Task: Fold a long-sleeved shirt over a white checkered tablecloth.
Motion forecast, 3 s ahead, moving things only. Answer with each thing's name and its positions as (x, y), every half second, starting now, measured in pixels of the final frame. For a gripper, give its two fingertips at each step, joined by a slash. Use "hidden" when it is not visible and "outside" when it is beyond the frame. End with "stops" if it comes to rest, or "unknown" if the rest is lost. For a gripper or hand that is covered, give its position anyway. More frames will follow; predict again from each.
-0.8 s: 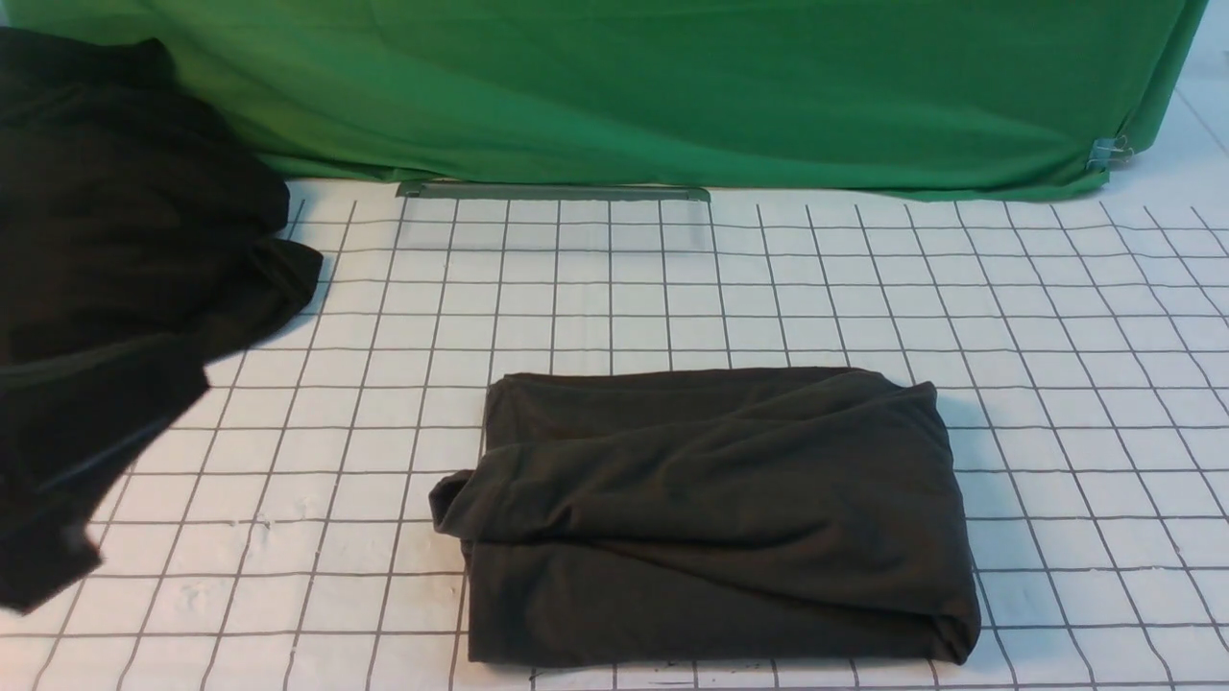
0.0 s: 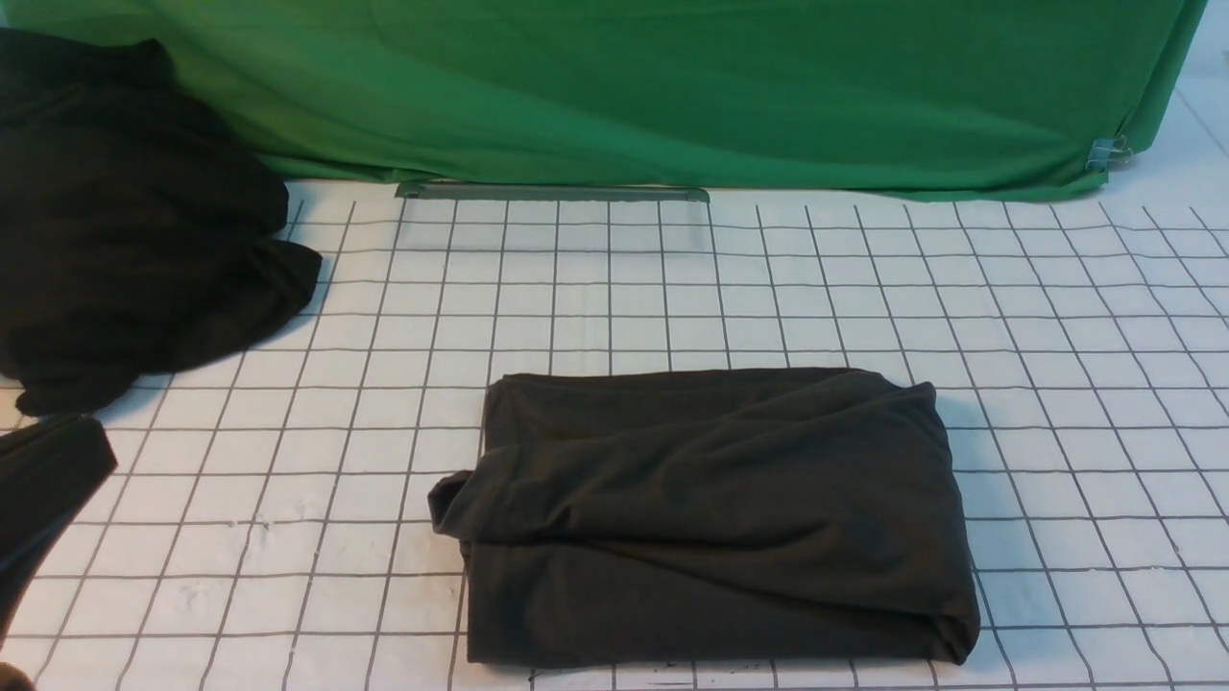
robot's left gripper: (90, 442)/(91, 442) outside outside (43, 633)/(44, 633) stops

